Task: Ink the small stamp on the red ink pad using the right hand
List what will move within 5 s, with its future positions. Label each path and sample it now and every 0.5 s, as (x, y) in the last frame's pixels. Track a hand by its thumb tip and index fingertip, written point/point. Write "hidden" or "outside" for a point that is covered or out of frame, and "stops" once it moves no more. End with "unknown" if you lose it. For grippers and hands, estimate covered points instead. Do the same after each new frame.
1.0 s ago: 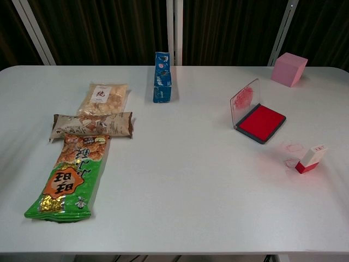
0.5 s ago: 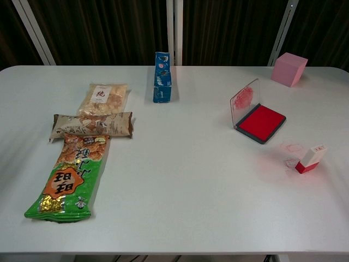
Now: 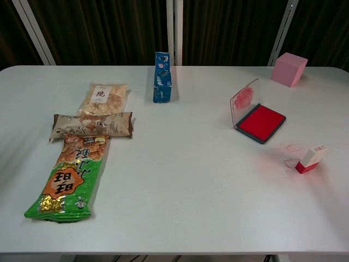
small white and red stamp: (311, 159) (311, 159) (311, 159) (311, 159) (311, 158) (311, 157) (306, 125) (273, 106) (269, 113) (265, 114) (283, 116)
grey robot hand with black fingers: outside (342, 158)/(310, 118) (324, 164)/(304, 137) (314, 164)/(302, 148) (311, 163)/(303, 151) (310, 162)/(306, 152) (305, 130)/(302, 120) (272, 110)/(267, 102) (267, 117)/(261, 108) (263, 118)/(257, 110) (281, 121)/(276, 112)

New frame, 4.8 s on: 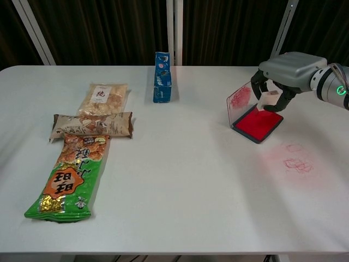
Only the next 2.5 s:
small white and red stamp: (267, 103) (306, 136) (305, 148) (305, 155) stops
grey robot hand with black fingers: (264, 108)/(260, 99) (305, 140)/(299, 132) (305, 152)/(299, 143) (306, 159)/(296, 150) (312, 159)/(288, 140) (320, 159)/(281, 126)

